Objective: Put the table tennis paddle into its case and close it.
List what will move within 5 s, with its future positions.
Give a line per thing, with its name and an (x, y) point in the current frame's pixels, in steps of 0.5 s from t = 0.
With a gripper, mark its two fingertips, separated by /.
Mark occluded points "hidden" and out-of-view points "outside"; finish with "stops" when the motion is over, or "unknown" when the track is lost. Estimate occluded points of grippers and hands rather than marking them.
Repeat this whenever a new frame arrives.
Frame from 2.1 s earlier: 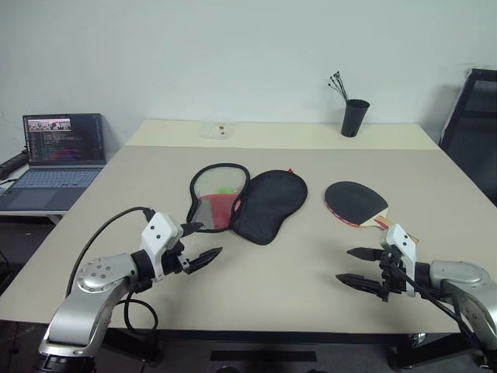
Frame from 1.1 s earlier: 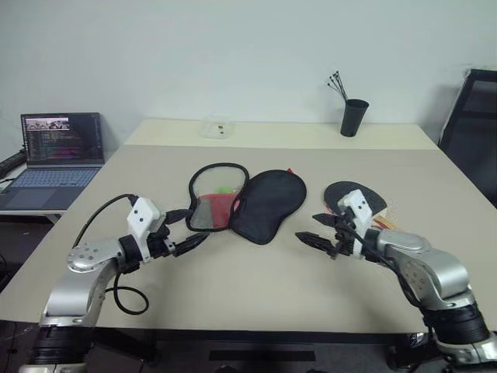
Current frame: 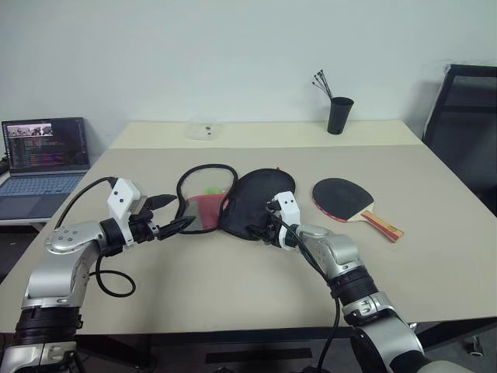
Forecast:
table tennis paddle: (349, 204) (353, 204) (350, 204) (352, 204) (352, 204) (351, 203) (349, 203) (343, 201) (311, 196) (279, 191) (280, 200)
red and black paddle case: (234, 200) (238, 205) (250, 218) (254, 219) (255, 219) (254, 219) (253, 219) stops
left gripper: (178, 197)/(196, 217) (188, 204)/(205, 227) (202, 210)/(217, 233) (207, 209)/(222, 233) (214, 209)/(228, 235) (222, 208)/(234, 234) (224, 208)/(236, 233) (221, 211)/(233, 236) stops
right gripper: (260, 215)/(246, 228) (269, 227)/(264, 232) (295, 235)/(291, 239) (317, 227)/(306, 236) (343, 218)/(324, 230) (373, 212)/(355, 220) (371, 213)/(358, 222) (360, 215)/(354, 220) (323, 214)/(317, 218) (286, 212)/(280, 217) (287, 218)/(279, 222)

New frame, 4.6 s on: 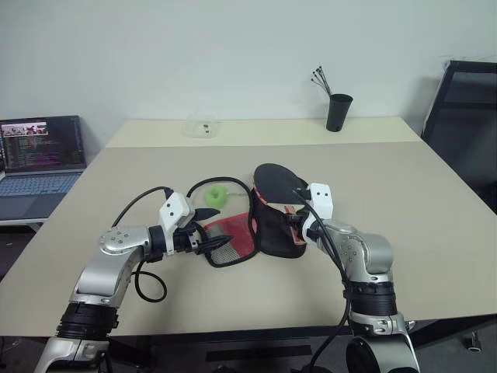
table tennis paddle: (282, 194) (280, 201) (278, 207) stops
red and black paddle case: (252, 218) (249, 219) (246, 219) (240, 220) (240, 220) (240, 220) (250, 215) (262, 209) (272, 209) stops
green ring zipper pull: (217, 197) (214, 197) (211, 198) (206, 199) (206, 199) (206, 199) (208, 199) (210, 198) hidden (210, 198) (208, 198)
left gripper: (221, 211)/(234, 237) (220, 213)/(233, 238) (220, 214)/(233, 239) (219, 214)/(232, 239) (196, 220)/(210, 241) (172, 232)/(180, 241) (192, 214)/(195, 217) (220, 185)/(223, 189) (255, 193)/(257, 196) (248, 199)/(250, 202) (223, 195)/(226, 198)
right gripper: (289, 214)/(283, 219) (287, 218)/(278, 223) (285, 222)/(273, 226) (279, 222)/(260, 229) (295, 212)/(279, 225) (307, 204)/(294, 223) (312, 205)/(299, 224) (320, 206)/(307, 225) (326, 206)/(312, 223) (321, 210)/(305, 223) (314, 216)/(294, 223)

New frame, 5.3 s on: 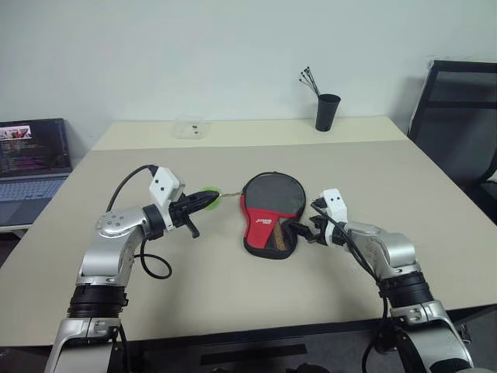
table tennis paddle: (275, 208) (269, 208) (264, 210) (267, 216) (273, 239) (274, 252) (276, 256) stops
red and black paddle case: (273, 213) (267, 214) (262, 214) (266, 220) (271, 245) (272, 258) (273, 263) stops
green ring zipper pull: (208, 198) (203, 199) (200, 201) (204, 200) (217, 202) (222, 205) (223, 208) (223, 208) (226, 208) stops
left gripper: (217, 192)/(220, 195) (218, 191)/(221, 194) (216, 196)/(218, 199) (211, 230)/(214, 233) (220, 244)/(221, 247) (222, 246)/(224, 249) (223, 245)/(224, 248) (216, 232)/(220, 237) (197, 202)/(216, 218) (206, 202)/(228, 214) (218, 204)/(237, 215)
right gripper: (308, 218)/(288, 225) (294, 216)/(276, 225) (278, 221)/(272, 226) (280, 228)/(276, 232) (287, 253)/(284, 257) (287, 267)/(283, 271) (296, 269)/(289, 275) (310, 261)/(293, 272) (276, 234)/(258, 253) (264, 231)/(247, 251) (262, 232)/(244, 251)

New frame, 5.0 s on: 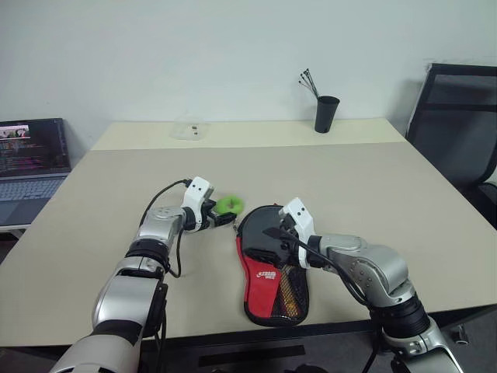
green ring zipper pull: (229, 206) (228, 205) (231, 204) (258, 184) hidden (333, 206) (324, 211) (315, 215) hidden (314, 212) (313, 213)
left gripper: (218, 204)/(237, 215) (228, 209)/(231, 213) (230, 208)/(233, 211) (256, 186)/(259, 189) (302, 192)/(304, 195) (325, 200)/(329, 207) (312, 190)/(319, 206) (299, 180)/(310, 205) (281, 189)/(289, 214) (275, 203)/(287, 227) (274, 208)/(285, 230)
right gripper: (262, 232)/(244, 251) (263, 232)/(245, 252) (267, 235)/(251, 252) (267, 238)/(251, 255) (266, 241)/(250, 258) (266, 242)/(249, 260) (264, 242)/(247, 260) (263, 241)/(245, 260) (285, 229)/(270, 246) (319, 201)/(299, 215) (314, 204)/(297, 212)

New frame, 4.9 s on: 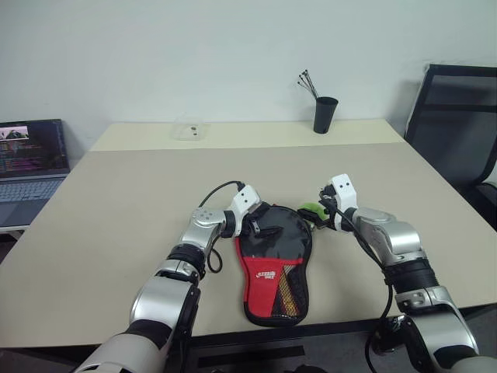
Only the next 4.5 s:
table tennis paddle: (276, 256) (280, 256) (281, 256) (282, 256) (284, 257) (287, 259) (289, 261) (290, 262) (289, 261) (283, 261)
red and black paddle case: (275, 264) (277, 264) (278, 265) (279, 265) (282, 266) (285, 268) (287, 270) (288, 270) (287, 270) (282, 270)
green ring zipper pull: (313, 213) (312, 213) (319, 216) (325, 219) (332, 240) (338, 270) (334, 314) (327, 332) (319, 344) (313, 348)
left gripper: (272, 205)/(283, 228) (282, 221)/(290, 235) (288, 230)/(294, 239) (294, 239)/(297, 244) (300, 245)/(302, 249) (305, 251)/(307, 255) (308, 253)/(310, 257) (309, 254)/(311, 258) (308, 254)/(309, 258) (294, 252)/(295, 256)
right gripper: (316, 201)/(297, 211) (305, 213)/(299, 217) (312, 215)/(307, 219) (319, 216)/(315, 220) (327, 239)/(324, 243) (336, 270)/(332, 274) (330, 311)/(326, 317) (321, 324)/(316, 338) (319, 284)/(314, 305) (322, 240)/(315, 260)

